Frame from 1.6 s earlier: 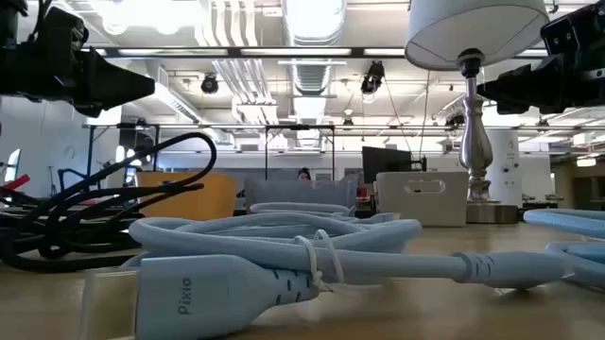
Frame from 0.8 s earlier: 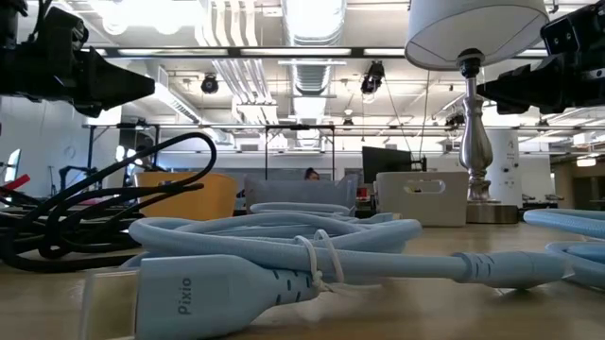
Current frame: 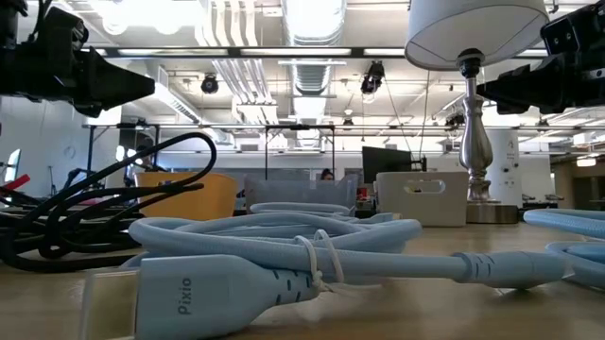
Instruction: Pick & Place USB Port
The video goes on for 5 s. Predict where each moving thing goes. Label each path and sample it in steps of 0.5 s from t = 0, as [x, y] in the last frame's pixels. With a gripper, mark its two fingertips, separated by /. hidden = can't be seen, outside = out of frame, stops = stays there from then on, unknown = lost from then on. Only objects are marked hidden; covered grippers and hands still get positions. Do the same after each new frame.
robot's left gripper: [151, 97]/[150, 94] [151, 97]/[150, 94] [151, 97]/[150, 94] [151, 97]/[150, 94] [151, 97]/[150, 94] [151, 97]/[150, 94] [151, 97]/[150, 94] [151, 97]/[150, 94] [151, 97]/[150, 94] [152, 93]/[151, 87] [152, 81]/[149, 68]
robot's right gripper: [486, 89]/[479, 91] [485, 89]/[479, 91] [485, 89]/[479, 91] [485, 89]/[479, 91] [485, 89]/[479, 91] [486, 89]/[479, 91] [485, 89]/[479, 91] [486, 89]/[479, 91] [485, 89]/[480, 91] [485, 85]/[479, 92] [481, 61]/[476, 67]

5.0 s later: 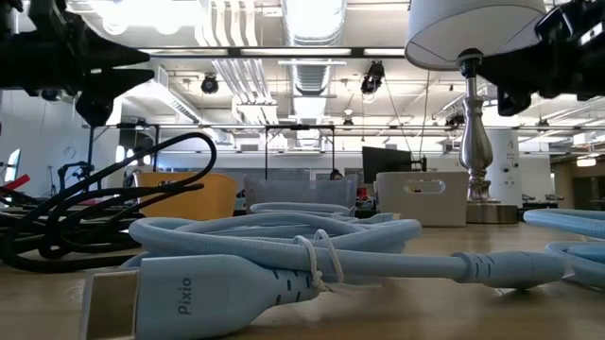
loose black cable: [100, 210] [100, 210] [100, 210] [102, 209] [113, 205] [176, 163] [218, 99] [203, 127] [191, 167] [191, 175] [190, 183]
robot's left gripper: [152, 81]/[149, 68] [175, 71]/[173, 57] [191, 124]/[193, 109] [192, 145]/[194, 129] [187, 159]/[188, 154] [219, 87]/[219, 87] [210, 18]/[210, 17] [198, 70]/[198, 70] [186, 135]/[187, 136] [181, 152]/[187, 159] [203, 117]/[213, 126]
robot's right gripper: [481, 61]/[476, 67] [470, 59]/[462, 72] [465, 74]/[459, 85] stops

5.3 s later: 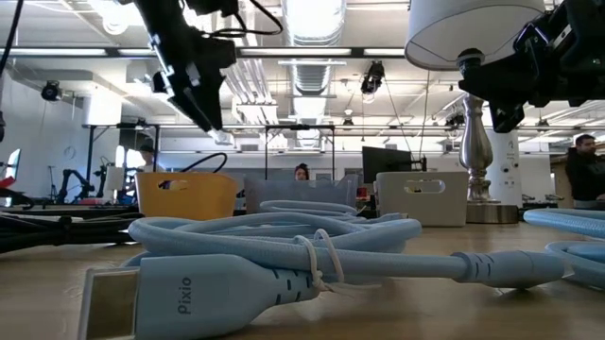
bundled black cable: [64, 231] [64, 231] [66, 230] [67, 229] [69, 228] [109, 213] [149, 199] [181, 187] hidden hidden hidden
robot's left gripper: [208, 129]/[217, 127] [143, 150]/[153, 134] [102, 194]/[111, 178] [104, 229]/[113, 215] [134, 223]/[135, 221] [201, 98]/[203, 96] [193, 108]/[195, 107] [198, 168]/[201, 169] [203, 179]/[215, 181] [203, 139]/[218, 138] [195, 136]/[209, 135]
robot's right gripper: [463, 78]/[460, 85] [464, 77]/[459, 86] [467, 72]/[459, 87] [468, 27]/[458, 45] [438, 40]/[431, 59] [390, 69]/[387, 85] [370, 97]/[368, 111] [368, 119]/[367, 132] [423, 108]/[415, 124] [598, 151]/[584, 171] outside

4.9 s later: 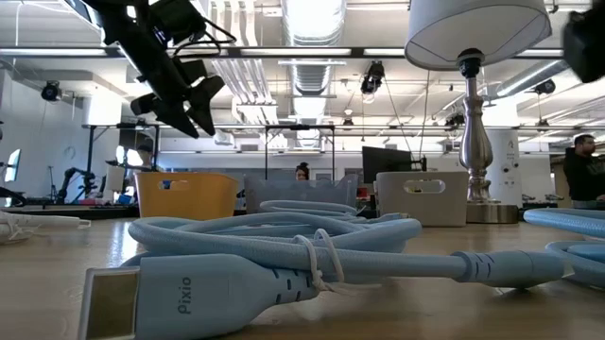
black cable with red strap: hidden hidden hidden hidden hidden hidden [574, 224] [469, 169] [382, 130] [346, 124] [344, 118]
robot's left gripper: [196, 133]/[210, 132] [197, 150]/[211, 150] [200, 157]/[213, 157] [201, 158]/[214, 157] [201, 158]/[214, 157] [201, 158]/[214, 157] [201, 158]/[214, 157] [202, 157]/[215, 156] [247, 134]/[254, 126] [292, 95]/[296, 82] [312, 99]/[315, 85]
robot's right gripper: outside outside outside outside outside outside outside [404, 125]/[404, 125] [345, 96]/[345, 96] [332, 101]/[332, 101] [330, 95]/[330, 95]

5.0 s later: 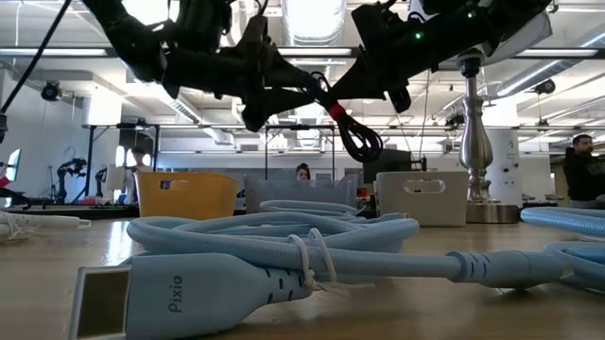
black cable with red strap: [344, 118] [344, 119] [330, 126] [302, 129] [222, 127] [177, 173] [180, 194] hidden hidden hidden hidden
robot's left gripper: [312, 99]/[315, 85] [316, 89]/[318, 81] [315, 97]/[315, 95] [284, 96]/[284, 95] [217, 82]/[218, 81] [184, 145]/[185, 145] [192, 181]/[194, 181] [186, 177]/[195, 178] [193, 143]/[202, 141] [230, 121]/[233, 117] [233, 117]/[235, 112]
robot's right gripper: [330, 95]/[330, 95] [330, 94]/[330, 94] [334, 105]/[336, 107] [337, 109]/[341, 114] [337, 108]/[341, 113] [338, 109]/[341, 113] [338, 109]/[342, 114] [340, 113]/[344, 118] [341, 108]/[344, 119] [338, 121]/[341, 131] [324, 208]/[327, 213]

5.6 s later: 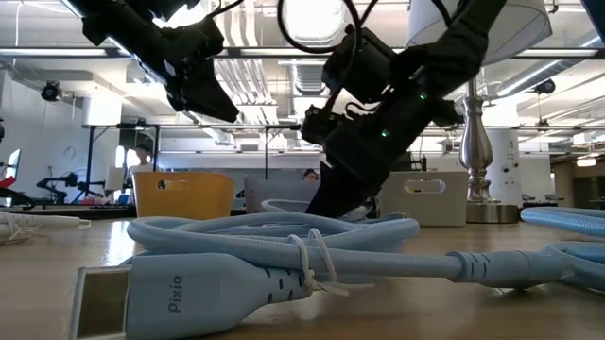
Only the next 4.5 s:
coiled light blue cable: [322, 216] [341, 183] [327, 108] [311, 144] [305, 169] [305, 183] [304, 190] [303, 193] stops
robot's left gripper: [233, 117]/[236, 113] [233, 117]/[235, 113] [234, 117]/[235, 113] [233, 118]/[235, 114] [232, 119]/[234, 115] [232, 119]/[234, 115] [232, 119]/[234, 115] [225, 119]/[225, 113] [93, 161]/[78, 158] [17, 215]/outside
robot's right gripper: [307, 251]/[309, 250] [307, 167]/[307, 168] [296, 74]/[296, 74] [282, 150]/[282, 150] [276, 156]/[277, 155] [280, 172]/[283, 170] [282, 168]/[288, 165] [301, 138]/[308, 137] [308, 137]/[314, 136] [308, 138]/[314, 136]

